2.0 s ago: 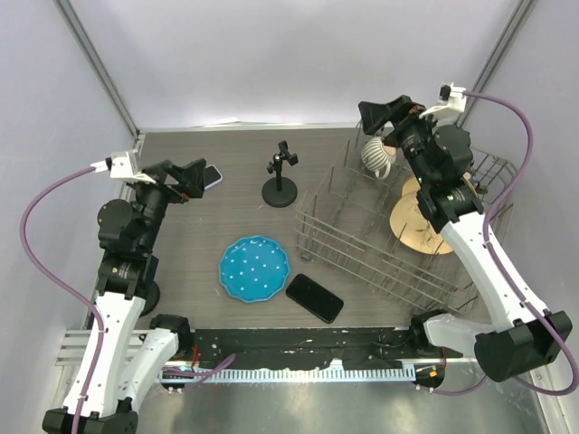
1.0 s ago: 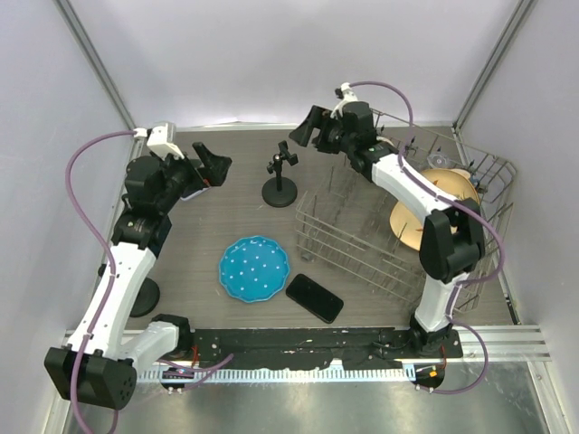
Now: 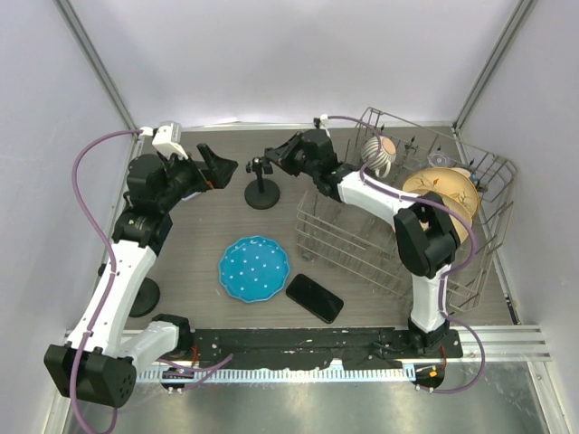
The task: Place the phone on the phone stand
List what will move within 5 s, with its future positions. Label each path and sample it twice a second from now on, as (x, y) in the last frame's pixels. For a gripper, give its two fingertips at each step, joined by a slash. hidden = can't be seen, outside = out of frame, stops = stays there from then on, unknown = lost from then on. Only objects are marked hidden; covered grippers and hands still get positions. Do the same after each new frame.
black phone stand with round base: (262, 182) (258, 186) (258, 186) (257, 187) (250, 191) (240, 197) (239, 200) stops
robot's left gripper: (208, 164)/(236, 162) (220, 172)/(245, 168) (235, 178)/(262, 176) (241, 176)/(264, 177) (241, 176)/(249, 177) (231, 186)/(240, 188) (215, 182)/(232, 185) (210, 182)/(226, 185) (184, 171)/(212, 170) (176, 169)/(210, 166) (178, 170)/(215, 167)
robot's right gripper: (267, 157)/(269, 159) (259, 163)/(270, 177) (280, 125)/(300, 130) (284, 133)/(304, 134) (281, 138)/(302, 138) (276, 147)/(298, 139) (262, 163)/(284, 150) (252, 176)/(275, 159) (256, 239)/(277, 216) (288, 303)/(307, 280) (304, 304)/(324, 283)

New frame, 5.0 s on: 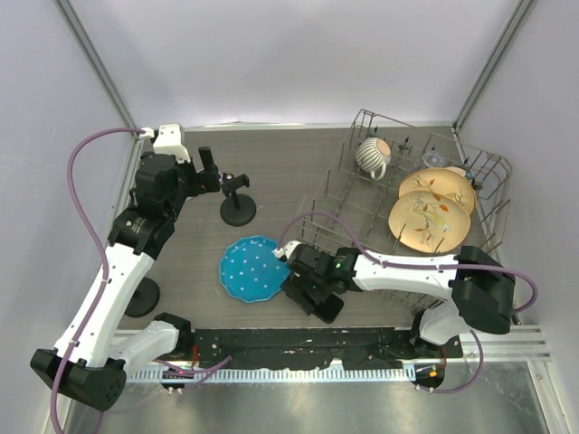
black phone: (314, 297) (314, 297) (313, 298) (317, 298) (304, 291) (251, 212) (259, 147) (270, 148) (265, 151) (258, 153) (257, 156)
robot's left gripper: (179, 170)/(216, 167) (181, 170)/(218, 167) (182, 170)/(219, 167) (183, 170)/(219, 167) (185, 170)/(221, 168) (172, 171)/(208, 167) (206, 161)/(237, 167) (244, 171)/(264, 179) (254, 176)/(268, 182) (257, 178)/(260, 179) (253, 179)/(256, 181)
robot's right gripper: (304, 304)/(324, 283) (307, 308)/(325, 286) (303, 308)/(321, 287) (306, 304)/(326, 285) (295, 298)/(314, 277) (239, 225)/(263, 207) (244, 148)/(271, 144) (258, 148)/(283, 147) (253, 150)/(276, 150) (248, 155)/(271, 152) (274, 157)/(285, 145)

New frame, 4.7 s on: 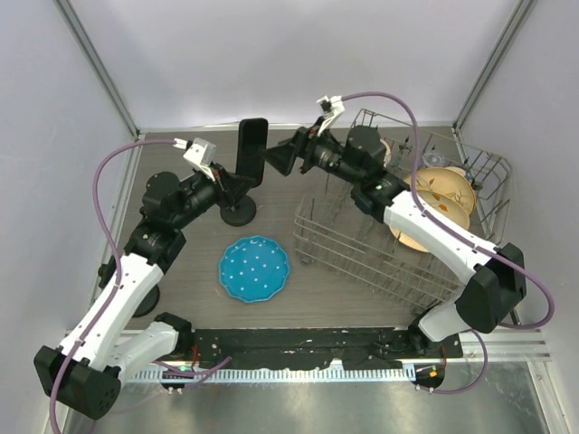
black phone: (252, 153) (262, 159) (259, 162) (263, 173) (269, 185) (271, 196) (271, 201) (270, 203) (267, 204) (270, 206) (274, 206)
robot's left gripper: (250, 177)/(254, 178) (262, 183)/(264, 185) (265, 183)/(267, 186) (236, 153)/(260, 169) (255, 154)/(272, 172) (268, 179)/(271, 186) (270, 186)/(271, 189) (268, 181)/(269, 185) (266, 185)/(268, 188) (265, 181)/(270, 195) (266, 188)/(269, 196)
robot's right gripper: (261, 153)/(278, 144) (272, 161)/(276, 150) (268, 159)/(268, 158) (267, 173)/(267, 171) (278, 187)/(278, 184) (277, 194)/(277, 191) (277, 200)/(277, 196) (274, 198)/(274, 192) (264, 204)/(263, 195) (264, 206)/(263, 203) (271, 205)/(271, 202)

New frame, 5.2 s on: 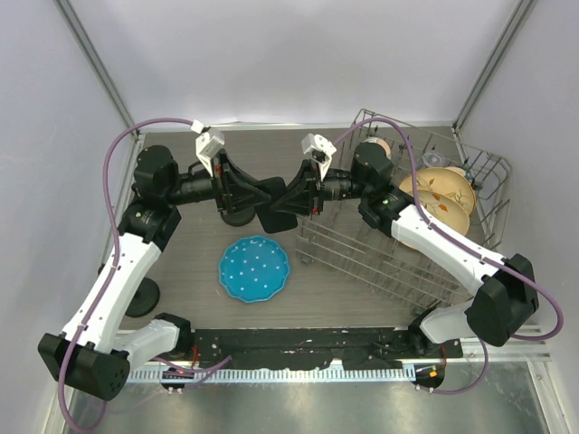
black phone: (275, 205) (273, 206) (261, 200) (210, 179) (188, 176) (199, 177) (202, 178) (211, 181) (229, 178) (239, 169) (235, 175)
robot's left gripper: (267, 188)/(270, 196) (269, 189)/(270, 193) (261, 182)/(263, 185) (196, 165)/(200, 166) (179, 164)/(183, 164) (186, 164)/(190, 164) (189, 164)/(193, 164) (201, 166)/(205, 166) (223, 171)/(226, 172) (235, 141)/(238, 143) (240, 164)/(243, 165)
robot's right gripper: (271, 205)/(271, 202) (270, 208)/(270, 204) (268, 203)/(270, 186) (272, 164)/(288, 154) (248, 177)/(259, 172) (245, 180)/(253, 176) (244, 182)/(251, 179) (243, 181)/(246, 180) (252, 179)/(254, 177) (249, 177)/(250, 175) (249, 178)/(251, 173)

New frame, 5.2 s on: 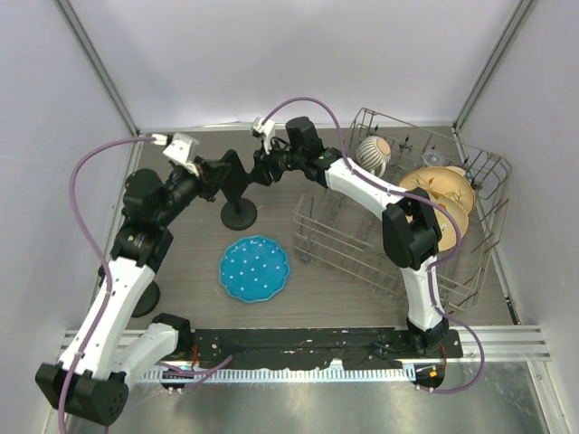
black phone: (234, 176) (223, 169) (240, 176) (266, 186) (267, 188) (264, 193) (266, 190) (267, 187) (267, 187) (263, 189) (259, 191)
robot's left gripper: (226, 162)/(229, 163) (202, 151)/(206, 152) (233, 163)/(236, 165) (267, 166)/(268, 169) (269, 169)/(270, 172) (263, 180)/(264, 183) (264, 172)/(265, 175) (264, 169)/(266, 172) (266, 170)/(267, 173) (264, 176)/(265, 179) (257, 178)/(259, 181)
robot's right gripper: (248, 179)/(253, 171) (246, 182)/(250, 175) (246, 180)/(246, 179) (247, 184)/(247, 183) (247, 184)/(248, 183) (249, 183)/(250, 182) (252, 182)/(252, 181) (252, 181)/(252, 180) (252, 181)/(253, 180) (250, 183)/(250, 182) (247, 180)/(247, 179)

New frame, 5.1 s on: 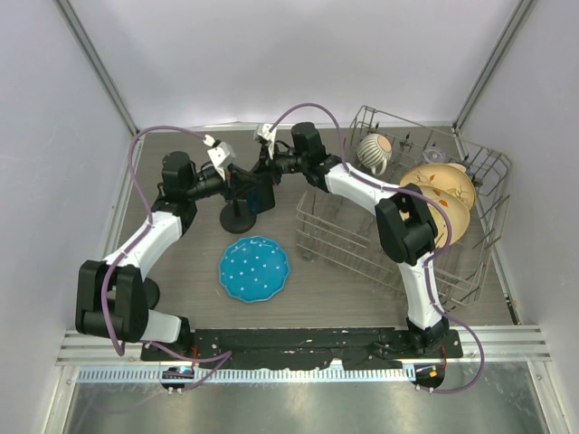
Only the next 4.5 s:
black phone: (259, 192) (263, 189) (268, 185) (265, 186) (255, 187) (253, 178) (253, 172) (251, 170) (242, 169) (234, 173)
black phone stand with round base: (238, 205) (242, 205) (247, 205) (248, 207) (241, 204) (244, 196) (246, 192) (246, 188) (239, 185) (229, 188)
wire dish rack with dishes: (404, 209) (404, 209) (404, 209) (404, 209) (404, 209) (398, 210) (392, 212) stops
robot's left gripper: (256, 177)/(258, 180) (258, 174)/(259, 177) (268, 169)/(269, 172) (265, 171)/(266, 174) (254, 173)/(256, 176) (244, 162)/(248, 163) (249, 156)/(253, 158) (246, 155)/(250, 156) (233, 152)/(238, 153) (229, 156)/(233, 157)
robot's right gripper: (247, 179)/(247, 178) (251, 180)/(251, 179) (255, 181)/(255, 180) (255, 182)/(255, 180) (254, 178)/(255, 176) (261, 169)/(262, 168) (265, 161)/(267, 160) (260, 160)/(261, 159) (244, 170)/(248, 165) (273, 140)/(284, 132)

